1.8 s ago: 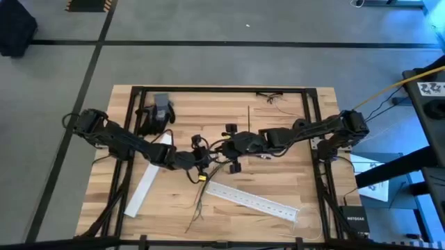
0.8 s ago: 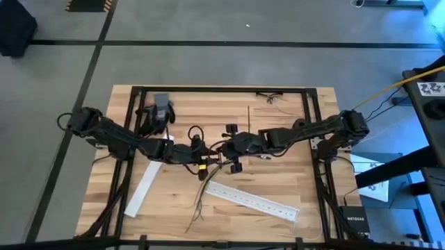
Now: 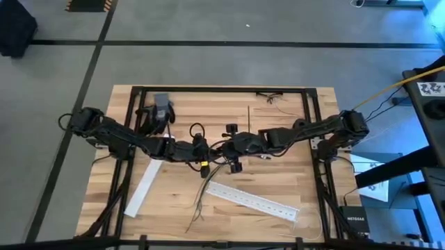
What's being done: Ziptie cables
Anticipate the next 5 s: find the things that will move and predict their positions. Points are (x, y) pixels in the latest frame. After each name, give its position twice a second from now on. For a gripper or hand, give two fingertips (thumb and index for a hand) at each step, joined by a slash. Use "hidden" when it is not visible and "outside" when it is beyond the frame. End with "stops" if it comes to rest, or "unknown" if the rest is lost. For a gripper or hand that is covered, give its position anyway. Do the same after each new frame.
left gripper: (220, 157)/(220, 162) (221, 160)/(220, 163) (222, 151)/(222, 154) (217, 151)/(217, 154) (214, 153)/(214, 156) (213, 153)/(213, 156) (212, 155)/(212, 157) (208, 155)/(208, 157) (205, 154)/(205, 157) (211, 157)/(210, 159) (216, 159)/(216, 162)
right gripper: (216, 149)/(216, 152) (216, 149)/(216, 152) (216, 149)/(216, 151) (217, 146)/(217, 148) (220, 142)/(220, 145) (226, 140)/(227, 143) (235, 141)/(235, 144) (247, 139)/(247, 144) (251, 137)/(252, 147) (238, 143)/(241, 153) (224, 150)/(229, 158)

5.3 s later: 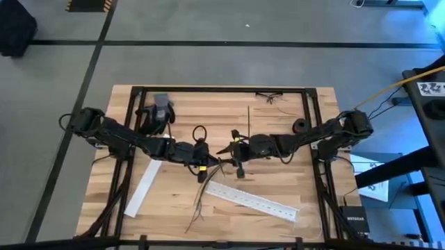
black zip tie: (222, 167) (227, 156) (254, 143) (255, 145) (255, 150) (255, 153) (254, 156) (254, 155) (255, 154) (254, 156) (249, 156)
long black zip tie: (249, 130) (249, 130) (249, 130) (250, 130) (244, 134) (242, 135) (243, 135) (240, 134) (238, 137) (241, 139) (244, 142)
left gripper: (220, 160)/(219, 163) (222, 157)/(222, 160) (225, 147)/(227, 156) (227, 153)/(229, 162) (221, 156)/(221, 161) (225, 156)/(225, 161) (235, 155)/(236, 162) (243, 158)/(243, 160) (240, 160)/(240, 162) (244, 160)/(244, 162) (247, 162)/(247, 165)
right gripper: (216, 153)/(222, 162) (223, 151)/(225, 153) (252, 146)/(252, 148) (253, 147)/(254, 149) (256, 156)/(256, 158) (256, 160)/(256, 162) (254, 160)/(255, 162) (254, 160)/(254, 162) (254, 158)/(255, 160) (252, 158)/(252, 160) (246, 157)/(247, 159)
hand on the right: outside outside outside outside outside outside outside outside outside (8, 55)/(14, 54) (109, 55)/(113, 57)

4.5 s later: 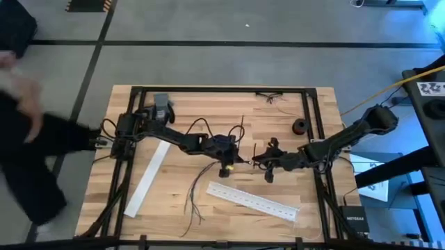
black zip tie: (254, 156) (249, 156) (245, 156) (249, 160) (253, 164) (253, 164) (253, 164) (251, 164) (247, 161) (242, 157) (241, 158)
long black zip tie: (241, 139) (244, 142) (245, 145) (246, 145) (247, 145) (247, 146) (247, 145) (245, 144) (243, 142) (244, 138) (259, 133)
left gripper: (244, 160)/(244, 162) (247, 162)/(247, 165) (249, 164)/(249, 166) (251, 165)/(251, 166) (252, 165)/(251, 167) (252, 165)/(251, 167) (251, 165)/(251, 167) (250, 162)/(249, 167) (245, 160)/(243, 167) (241, 158)/(239, 167) (245, 152)/(244, 160)
hand on the right: (8, 55)/(14, 54) (109, 55)/(113, 57) (204, 49)/(207, 53) (270, 17)/(273, 20) outside outside outside outside outside outside outside

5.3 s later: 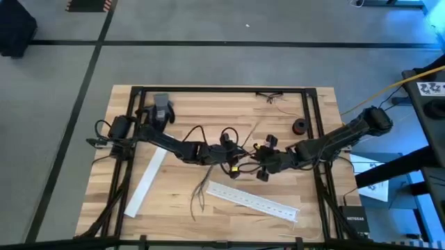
bundle of thin cables: (213, 171) (217, 165) (219, 161) (221, 158) (221, 158) (219, 161) (218, 164) (219, 163) (220, 161) stops
black zip tie: (241, 158) (239, 159) (235, 167) (234, 170) (232, 169) (231, 172) (230, 175) stops
long black zip tie: (250, 137) (254, 145) (245, 159) (248, 161) (248, 161) (245, 164) (242, 167) (246, 166) (249, 165) (253, 164) (247, 146)
left gripper: (246, 151)/(245, 158) (240, 145)/(239, 148) (231, 144)/(231, 147) (226, 149)/(226, 151) stops
right gripper: (249, 156)/(250, 158) (252, 161)/(252, 163) (252, 165)/(253, 168) (255, 163)/(256, 165) (254, 160)/(255, 164) (241, 161)/(241, 167) (228, 161)/(227, 171) (233, 165)/(233, 172) (238, 169)/(238, 174) (243, 173)/(243, 175) (247, 163)/(246, 173)

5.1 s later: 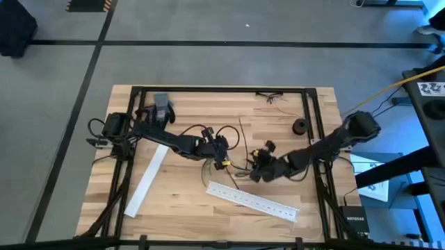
bundle of thin cables: (222, 160) (224, 160) (224, 159) (229, 159) (226, 155) (214, 150) (210, 148) stops
black zip tie: (232, 177) (233, 176) (236, 174) (244, 175) (240, 175) (226, 169) (221, 167) (222, 164) (223, 147) (216, 146) (197, 153)
long black zip tie: (245, 142) (250, 160) (249, 166) (258, 166) (259, 162) (252, 156) (250, 151) (254, 148) (256, 149) (248, 152) (253, 153)
left gripper: (225, 149)/(225, 152) (226, 144)/(225, 147) (224, 145)/(221, 157) (223, 147)/(220, 156) (216, 145)/(214, 148) (209, 141)/(205, 151) (214, 142)/(209, 154) (223, 143)/(218, 153) (220, 142)/(217, 149) stops
right gripper: (248, 160)/(247, 173) (256, 142)/(252, 154) (254, 149)/(257, 159) (257, 152)/(259, 161) (259, 151)/(260, 162) (259, 146)/(260, 153) (248, 144)/(250, 150) (235, 145)/(238, 152) (234, 143)/(236, 152) (226, 140)/(229, 151) (220, 144)/(221, 148)

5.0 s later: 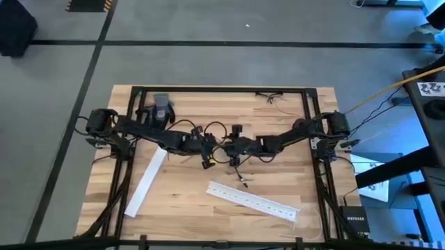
bundle of thin cables: (210, 148) (210, 148) (210, 148) (210, 148) (210, 149) (213, 148) (220, 147) (223, 147) (224, 147) (226, 147) (228, 147)
black zip tie: (197, 153) (197, 153) (198, 152) (205, 148) (212, 147) (213, 146) (214, 144) (216, 143) (218, 144) (220, 148) (220, 148)
long black zip tie: (253, 153) (253, 153) (253, 153) (253, 154) (252, 154) (254, 152) (260, 148) (262, 146) (264, 143) (265, 139) (263, 137)
left gripper: (218, 144)/(217, 147) (215, 141)/(213, 145) (217, 143)/(216, 147) (220, 144)/(219, 147) (220, 144)/(220, 148) (216, 145)/(215, 149) (209, 146)/(209, 149) (206, 145)/(205, 148) (202, 146)/(202, 149) (200, 149)/(200, 153) (200, 153)/(199, 156)
right gripper: (220, 144)/(221, 148) (220, 141)/(221, 149) (220, 141)/(220, 149) (216, 142)/(217, 148) (215, 145)/(216, 148) (218, 144)/(219, 147) (222, 142)/(223, 146) (229, 138)/(230, 144) (238, 137)/(239, 144) (239, 142)/(240, 149) (238, 144)/(239, 151)

